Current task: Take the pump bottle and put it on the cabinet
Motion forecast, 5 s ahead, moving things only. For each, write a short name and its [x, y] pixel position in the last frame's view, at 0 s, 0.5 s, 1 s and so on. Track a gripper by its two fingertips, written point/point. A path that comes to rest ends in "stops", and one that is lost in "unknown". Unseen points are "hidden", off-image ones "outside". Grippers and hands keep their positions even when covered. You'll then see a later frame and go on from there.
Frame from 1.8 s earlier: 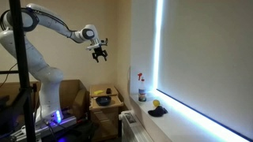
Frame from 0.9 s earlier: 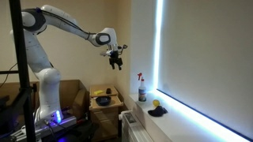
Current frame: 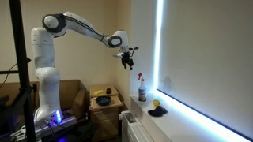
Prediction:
gripper: [132, 70]/[126, 69] [135, 70]/[129, 69] [138, 75]/[133, 74] [144, 77]/[140, 76] [144, 79]/[141, 77] [146, 78]/[143, 76] [146, 76]/[144, 75] [146, 76]/[144, 75] [145, 78]/[142, 77] [144, 80]/[143, 79] [144, 80]/[143, 79]

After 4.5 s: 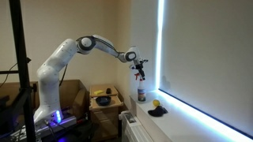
white spray bottle with red trigger: [142, 90] [142, 90] [142, 90] [142, 90] [142, 90] [142, 90] [143, 88] [146, 86] [148, 84] [138, 78] [127, 72]
gripper: [144, 80]/[143, 79] [144, 80]/[143, 79] [144, 79]/[143, 77] [145, 78]/[143, 76] [145, 77]/[143, 75] [144, 78]/[142, 76] [144, 78]/[143, 77] [143, 78]/[143, 78] [148, 75]/[147, 74] [139, 66]/[138, 66] [128, 61]/[126, 61]

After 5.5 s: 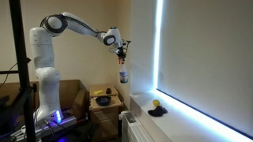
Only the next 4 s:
white spray bottle with red trigger: [123, 72] [110, 73] [107, 73] [105, 74] [102, 76] [100, 78] [98, 79] [97, 81] [96, 82]
gripper: [124, 61]/[123, 61] [113, 63]/[111, 63] [110, 64]/[108, 63] [105, 68]/[103, 68] [101, 69]/[99, 69] [100, 69]/[99, 69] [97, 72]/[95, 72] [96, 74]/[95, 74] [97, 72]/[93, 72]

